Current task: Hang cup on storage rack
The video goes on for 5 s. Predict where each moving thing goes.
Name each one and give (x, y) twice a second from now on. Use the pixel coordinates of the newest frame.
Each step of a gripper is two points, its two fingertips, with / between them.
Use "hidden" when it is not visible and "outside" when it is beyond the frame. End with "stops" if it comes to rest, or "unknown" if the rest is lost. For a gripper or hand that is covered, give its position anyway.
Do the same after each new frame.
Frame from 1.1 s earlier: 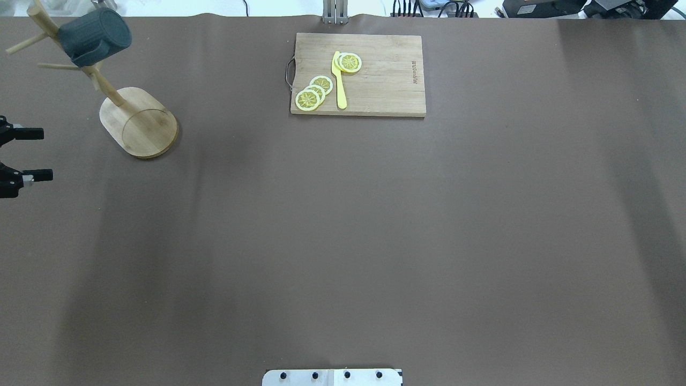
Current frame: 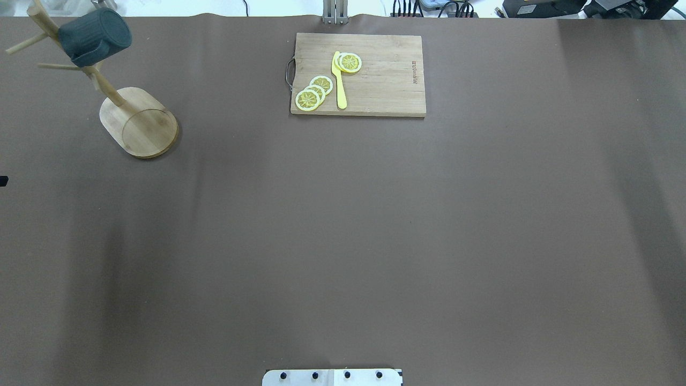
robot's left gripper: outside/(8, 180) outside outside outside outside outside outside outside outside outside outside

